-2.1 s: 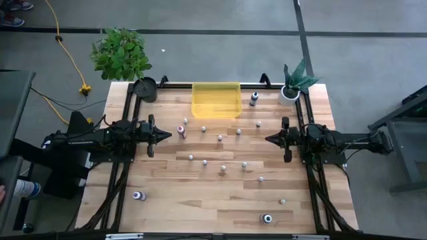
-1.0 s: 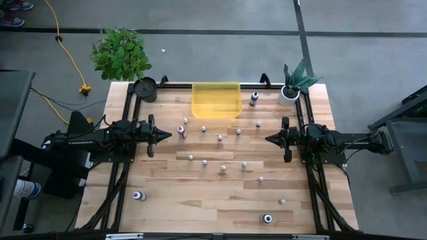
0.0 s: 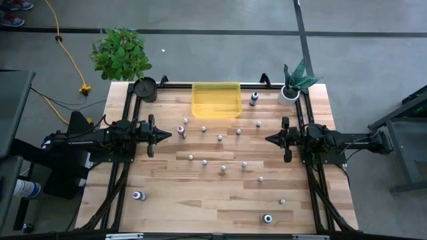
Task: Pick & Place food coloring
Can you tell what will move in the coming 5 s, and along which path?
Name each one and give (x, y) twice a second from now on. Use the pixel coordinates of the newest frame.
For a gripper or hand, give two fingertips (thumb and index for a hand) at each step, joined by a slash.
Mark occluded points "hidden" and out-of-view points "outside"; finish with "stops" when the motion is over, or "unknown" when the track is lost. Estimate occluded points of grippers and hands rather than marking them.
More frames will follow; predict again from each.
robot's left gripper: (172, 135)/(172, 135) (171, 135)/(171, 135) (167, 124)/(167, 124) (157, 109)/(157, 109) (168, 101)/(168, 101) (183, 105)/(183, 105) (178, 115)/(178, 116) (179, 118)/(182, 128) (180, 119)/(185, 129) stops

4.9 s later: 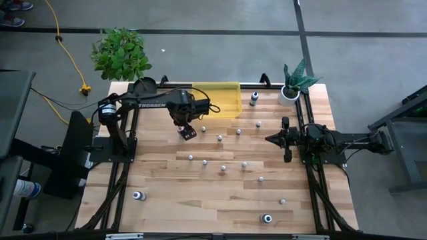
red food coloring bottle: (181, 132) (181, 132) (181, 132) (184, 130) (190, 126) (204, 119) (213, 113) (209, 106) (205, 99) (201, 93) (199, 90)
robot's left gripper: (179, 121)/(184, 132) (178, 126)/(182, 133) (179, 126)/(182, 131) (180, 125)/(182, 129) (186, 116)/(188, 120) (199, 114)/(201, 118) (207, 104)/(209, 107) (196, 84)/(198, 88) stops

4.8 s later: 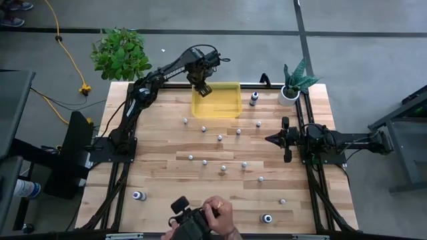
hand on the right: (206, 205)/(204, 205) (206, 203)/(204, 203) (206, 203)/(203, 203) (204, 204)/(201, 203) (191, 220)/(191, 215) (180, 239)/(185, 233) outside outside outside outside outside
hand on the left: (173, 222)/(181, 221) (174, 218)/(181, 217) (175, 215)/(183, 215) (175, 214)/(182, 214) (168, 217)/(175, 219) (159, 237)/(165, 237) outside outside outside outside outside
robot's left gripper: (195, 85)/(197, 88) (195, 85)/(198, 89) (197, 82)/(200, 87) (197, 82)/(200, 86) (199, 68)/(204, 78) (194, 75)/(201, 85) (202, 107)/(202, 120) (161, 139)/(160, 153) (136, 157)/(142, 167) (132, 178)/(145, 183) (131, 193)/(145, 195)

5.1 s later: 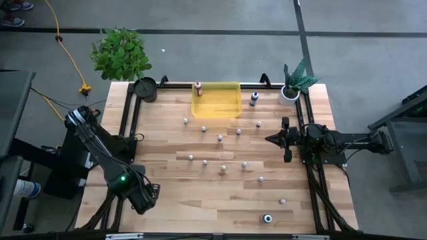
purple food coloring bottle: hidden hidden hidden hidden hidden hidden hidden (199, 140) (210, 117) (207, 101) (201, 98)
hand on the right: outside outside outside outside outside outside outside outside outside (216, 239)/(212, 237) (213, 226)/(208, 226)
robot's left gripper: (131, 192)/(146, 195) (132, 194)/(146, 196) (131, 196)/(144, 199) (135, 198)/(140, 199) (136, 196)/(141, 197) (146, 189)/(151, 191) (171, 162)/(175, 165) (190, 136)/(193, 140) (210, 112)/(212, 116) (202, 96)/(205, 99) (198, 95)/(201, 97)

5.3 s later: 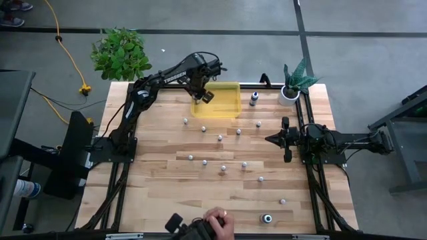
robot's left gripper: (192, 96)/(195, 98) (194, 95)/(198, 97) (195, 94)/(200, 97) (196, 90)/(202, 95) (201, 83)/(207, 90) (201, 96)/(209, 102) (192, 112)/(200, 117) (184, 116)/(191, 123) (183, 115)/(189, 121) stops

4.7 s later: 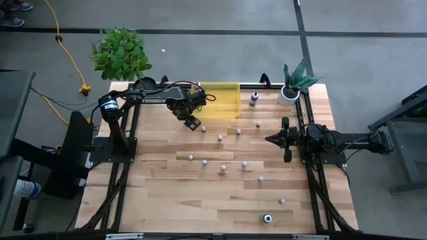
small white-capped bottle: (185, 121) (185, 121) (185, 121) (185, 120) (185, 119) (191, 110) (198, 111) stops
hand on the right: outside outside outside outside outside outside (207, 238)/(202, 237) (209, 233)/(203, 232) (209, 229)/(204, 229) stops
robot's left gripper: (183, 117)/(188, 122) (184, 116)/(188, 120) (184, 118)/(188, 122) (185, 119)/(186, 121) (185, 116)/(186, 117) (192, 106)/(193, 107) (196, 107)/(198, 108) (199, 107)/(200, 108) stops

